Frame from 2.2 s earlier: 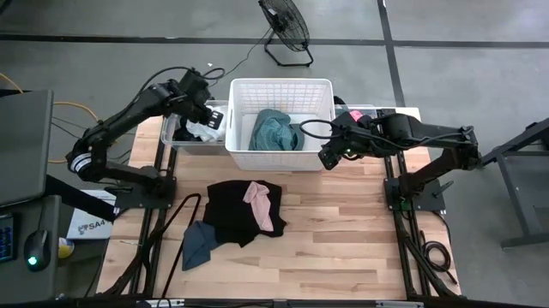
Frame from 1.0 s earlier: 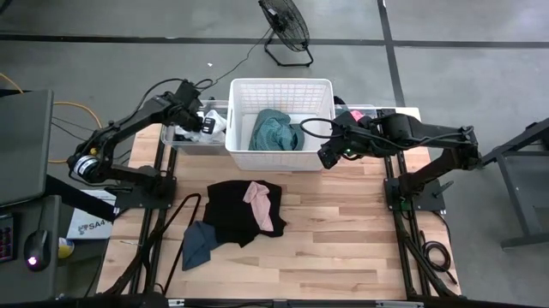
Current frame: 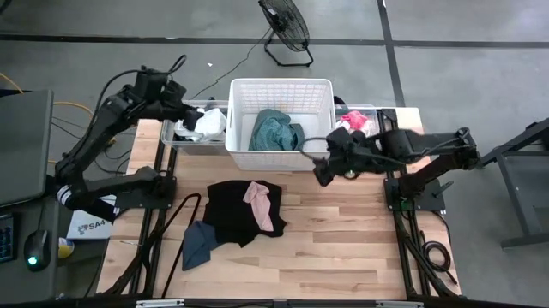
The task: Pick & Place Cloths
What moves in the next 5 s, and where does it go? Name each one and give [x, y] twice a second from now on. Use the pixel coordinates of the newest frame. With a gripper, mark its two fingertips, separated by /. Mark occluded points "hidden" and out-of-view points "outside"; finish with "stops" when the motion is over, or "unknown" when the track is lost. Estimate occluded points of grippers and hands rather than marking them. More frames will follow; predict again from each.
light pink cloth: [259, 204] [259, 204] [259, 204] [259, 204] [260, 204] [261, 204] [285, 174] [314, 138] [340, 113] [362, 110] [360, 113]
robot's left gripper: [196, 110]/[203, 114] [198, 122]/[203, 129] [202, 135]/[206, 143] [202, 141]/[205, 149] [198, 142]/[201, 151] [198, 142]/[201, 150] [199, 142]/[201, 151] [199, 142]/[202, 151] [202, 142]/[204, 151] [208, 139]/[209, 149] [220, 150]/[219, 159]
robot's right gripper: [315, 161]/[327, 151] [286, 194]/[296, 181] [267, 203]/[270, 189] [260, 198]/[262, 188] [262, 196]/[263, 191] [265, 193]/[265, 193] [282, 159]/[282, 159] [323, 113]/[323, 113] [354, 101]/[354, 101] [379, 97]/[379, 97] [376, 110]/[376, 110]

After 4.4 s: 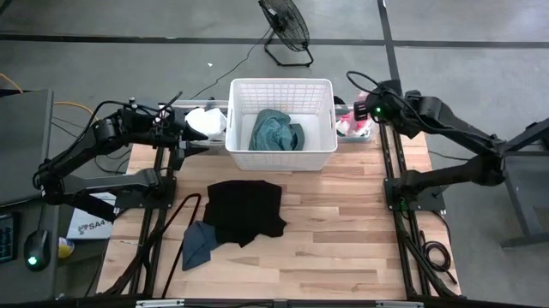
light pink cloth: [362, 110] [361, 112] [359, 115] [357, 119] [356, 123] stops
robot's left gripper: [208, 139]/[209, 148] [217, 147]/[216, 156] [229, 164]/[227, 173] [230, 167]/[229, 177] [230, 166]/[229, 176] [230, 164]/[230, 174] [230, 164]/[229, 174] [229, 164]/[229, 174] [226, 168]/[227, 177] [213, 207]/[212, 216] [193, 231]/[190, 241]
robot's right gripper: [375, 97]/[375, 97] [381, 108]/[381, 108] [369, 106]/[369, 106] [367, 103]/[367, 103] [353, 119]/[353, 119] [351, 124]/[352, 124] [349, 125]/[351, 125] [348, 114]/[360, 115] [354, 112]/[366, 112] [351, 115]/[361, 112] [345, 124]/[354, 118]

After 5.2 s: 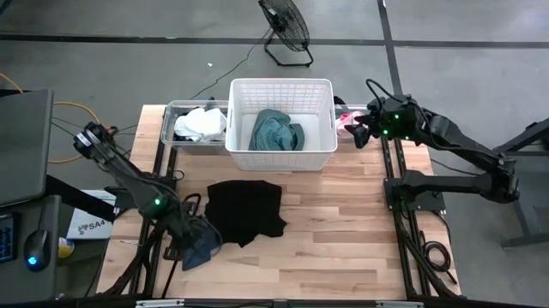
blue cloth: [200, 244] [199, 244] [199, 245] [198, 246] [203, 241] [231, 203] [260, 166] [279, 145] [283, 149] [286, 148] [305, 135]
robot's left gripper: [192, 234]/[189, 245] [195, 236]/[191, 246] [193, 238]/[190, 247] [190, 244]/[189, 245] [193, 235]/[193, 235] [228, 198]/[228, 199] [261, 161]/[261, 162] [273, 137]/[273, 138] [276, 141]/[276, 141] [276, 142]/[276, 143] [270, 127]/[273, 146]
robot's right gripper: [344, 126]/[353, 119] [343, 129]/[351, 121] [343, 129]/[351, 122] [343, 129]/[351, 122] [342, 131]/[350, 123] [334, 137]/[337, 126] [324, 151]/[323, 135] [292, 156]/[294, 138] [276, 156]/[280, 140] [279, 145]/[279, 144] [295, 133]/[295, 133]

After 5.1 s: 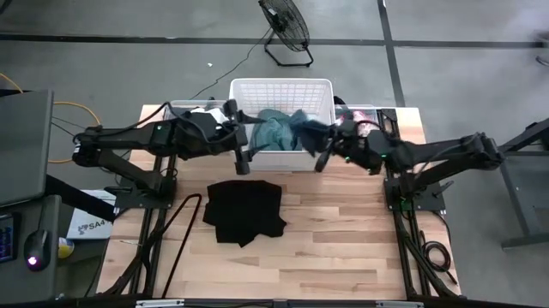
blue cloth: [310, 132] [348, 119] [374, 113] [370, 118] [366, 122] [359, 124] [356, 125] [358, 125] [358, 125] [355, 123] [354, 122]
robot's left gripper: [267, 122]/[271, 143] [259, 116]/[264, 139] [258, 119]/[263, 141] [257, 119]/[263, 141] [255, 117]/[262, 139] [254, 115]/[261, 136] [254, 116]/[261, 137] stops
robot's right gripper: [304, 127]/[304, 127] [353, 107]/[353, 107] [363, 109]/[363, 108] [359, 112]/[359, 112] [350, 114]/[351, 114] [342, 124]/[342, 124] [340, 125]/[340, 125] [338, 118]/[346, 117] [341, 119]/[350, 118] [348, 130]/[358, 129] [347, 133]/[356, 131]

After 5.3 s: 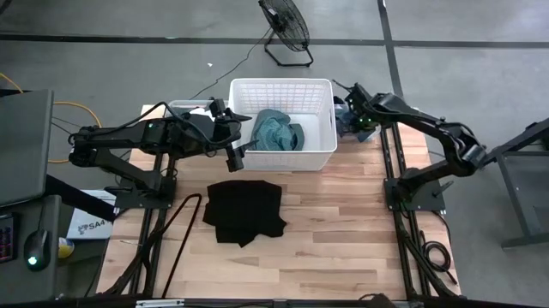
robot's left gripper: [252, 118]/[258, 140] [251, 119]/[258, 140] [251, 119]/[258, 140] [250, 120]/[257, 140] [250, 120]/[257, 141] [250, 120]/[257, 141] [250, 120]/[257, 141] [249, 121]/[256, 142] [249, 121]/[256, 141] [248, 122]/[254, 142] [233, 137]/[240, 155]
robot's right gripper: [355, 128]/[358, 128] [353, 123]/[353, 123] [358, 119]/[358, 119] [357, 117]/[357, 117] [354, 111]/[358, 110] [345, 114]/[352, 113] [348, 103]/[356, 102] [353, 117]/[361, 116] [352, 114]/[360, 113] [360, 113]/[368, 113] [358, 110]/[366, 108]

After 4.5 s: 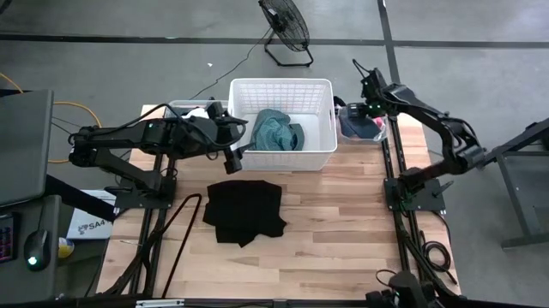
black cloth: [244, 211] [244, 211] [244, 211] [244, 211] [249, 211] [256, 210] [256, 213] [258, 209] [264, 190] [271, 171] [256, 170]
robot's left gripper: [248, 122]/[254, 142] [233, 137]/[240, 155] [230, 171]/[231, 188] [229, 193]/[226, 208] [236, 193]/[233, 208] [239, 199]/[238, 207] [237, 215]/[236, 217] [249, 197]/[248, 200] [249, 150]/[248, 154] [245, 138]/[242, 142] [244, 133]/[240, 136]
robot's right gripper: [360, 113]/[368, 113] [358, 110]/[366, 108] [353, 119]/[360, 117] [347, 128]/[354, 125] [346, 132]/[353, 128] [347, 134]/[353, 130] [346, 136]/[352, 131] [344, 138]/[350, 133] [341, 133]/[346, 128] stops

